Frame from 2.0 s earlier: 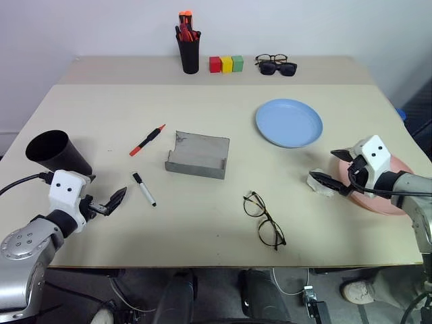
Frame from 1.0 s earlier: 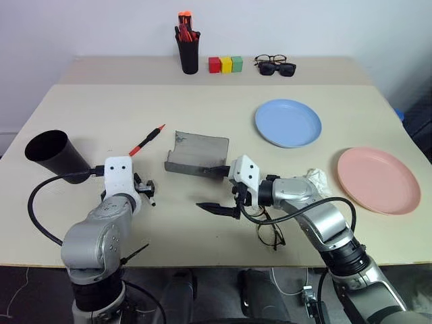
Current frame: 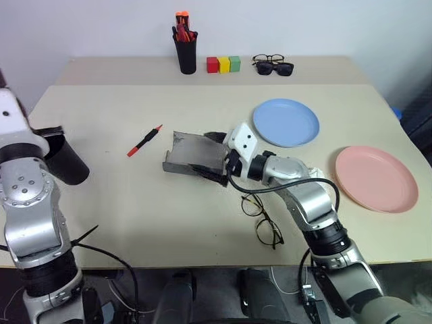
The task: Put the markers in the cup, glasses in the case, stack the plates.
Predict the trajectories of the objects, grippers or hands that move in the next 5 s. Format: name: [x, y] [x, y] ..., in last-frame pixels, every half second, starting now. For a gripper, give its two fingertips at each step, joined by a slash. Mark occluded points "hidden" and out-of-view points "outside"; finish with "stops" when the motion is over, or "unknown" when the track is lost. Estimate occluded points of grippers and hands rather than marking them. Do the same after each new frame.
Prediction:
red and black marker: [147, 140] [147, 140] [147, 140] [141, 140] [136, 139] hidden hidden hidden [34, 155] stops
gray glasses case: [197, 155] [197, 155] [197, 155] [192, 155] [192, 155] [192, 155] [192, 155] [192, 155] [192, 155] [193, 159] [196, 173]
left gripper: [5, 99]/[13, 99] [22, 123]/[30, 122] [13, 103]/[80, 89] [128, 140]/[142, 140] [131, 138]/[138, 139] [89, 129]/[103, 126] [44, 131]/[67, 125] [8, 129]/[37, 120] [154, 122]/[175, 142] [186, 168]/[191, 181] [190, 182]/[195, 191]
right gripper: [203, 134]/[188, 164] [191, 140]/[175, 173] [190, 140]/[174, 173] [190, 137]/[174, 168] [194, 138]/[176, 168] [188, 135]/[170, 167] [180, 131]/[163, 165] [175, 128]/[159, 163] [203, 126]/[187, 159] [228, 135]/[211, 166] [260, 162]/[245, 189]

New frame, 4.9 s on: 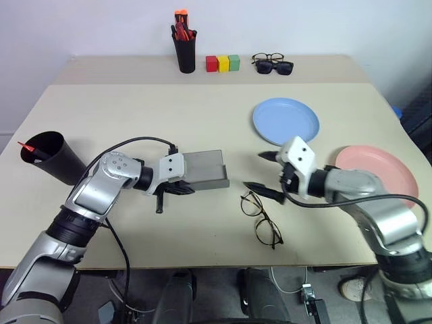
red and black marker: [34, 155] [34, 155] [34, 155] [34, 155] [34, 155] [34, 155] [34, 155] [34, 155] [34, 155] [41, 152] [43, 151]
gray glasses case: [196, 172] [198, 175] [199, 177] [199, 177] [199, 177] [199, 177] [200, 185] [201, 194] [201, 198] stops
round tortoiseshell glasses: [263, 220] [263, 220] [261, 212] [247, 189] [225, 187] [204, 184] [201, 189] hidden hidden hidden hidden
blue plate: [283, 122] [283, 122] [283, 122] [283, 122] [283, 122] [283, 122] [283, 122] [283, 122] [286, 120] [347, 127] [377, 168]
left gripper: [190, 184]/[195, 191] [192, 176]/[197, 191] [176, 171]/[184, 187] [162, 160]/[172, 172] [170, 145]/[177, 152] [179, 130]/[182, 132] [192, 155]/[195, 158] [194, 169]/[197, 172] [190, 170]/[192, 174] [225, 167]/[227, 171] [246, 168]/[247, 171]
right gripper: [258, 155]/[243, 183] [267, 189]/[252, 213] [266, 202]/[259, 212] [253, 177]/[251, 183] [241, 162]/[236, 175] [229, 146]/[221, 167] [258, 159]/[244, 175] [271, 145]/[264, 157] [282, 134]/[280, 142] [336, 147]/[334, 154] [320, 169]/[315, 179]

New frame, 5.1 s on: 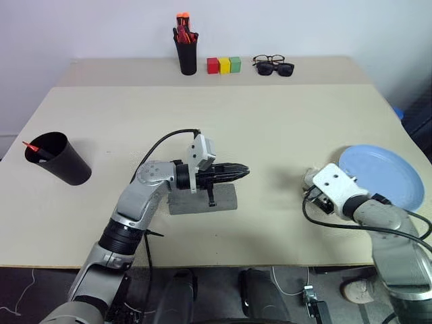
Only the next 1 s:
left gripper: [248, 168]/[250, 171] [226, 158]/[228, 162] [199, 154]/[201, 157]
right gripper: [313, 174]/[306, 185] [350, 170]/[344, 178] [382, 159]/[367, 176]

